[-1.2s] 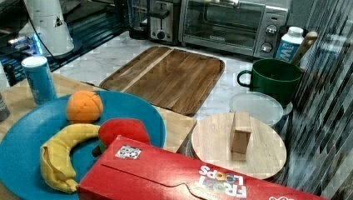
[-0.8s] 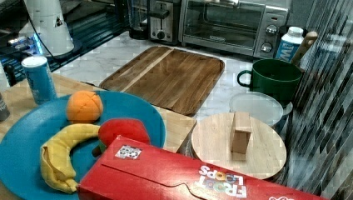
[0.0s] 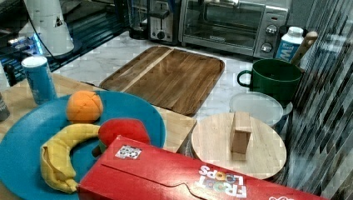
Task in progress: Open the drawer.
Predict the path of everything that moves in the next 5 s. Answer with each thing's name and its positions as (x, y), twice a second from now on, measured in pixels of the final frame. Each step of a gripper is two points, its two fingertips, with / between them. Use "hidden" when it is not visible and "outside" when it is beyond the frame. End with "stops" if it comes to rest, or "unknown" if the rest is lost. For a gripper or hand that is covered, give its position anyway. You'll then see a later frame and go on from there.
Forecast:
wooden drawer with black handle: (107, 122) (107, 122) (107, 122) (107, 122) (107, 122) (107, 122) (108, 121) (108, 120) (113, 116) (123, 105) (134, 94)
black robot gripper: outside outside (142, 58)/(165, 46) (137, 67)/(160, 56) (128, 81)/(152, 73) (119, 96)/(144, 89) (124, 101)/(149, 94) (131, 103)/(157, 97) (139, 100)/(164, 94) (148, 88)/(172, 84) (157, 76)/(179, 73)

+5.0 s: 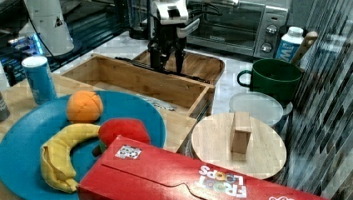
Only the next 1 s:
wooden drawer with black handle: (134, 94) (138, 91) (142, 87)
black robot gripper: (157, 76)/(179, 73) (160, 73)/(182, 71) (163, 70)/(186, 68)

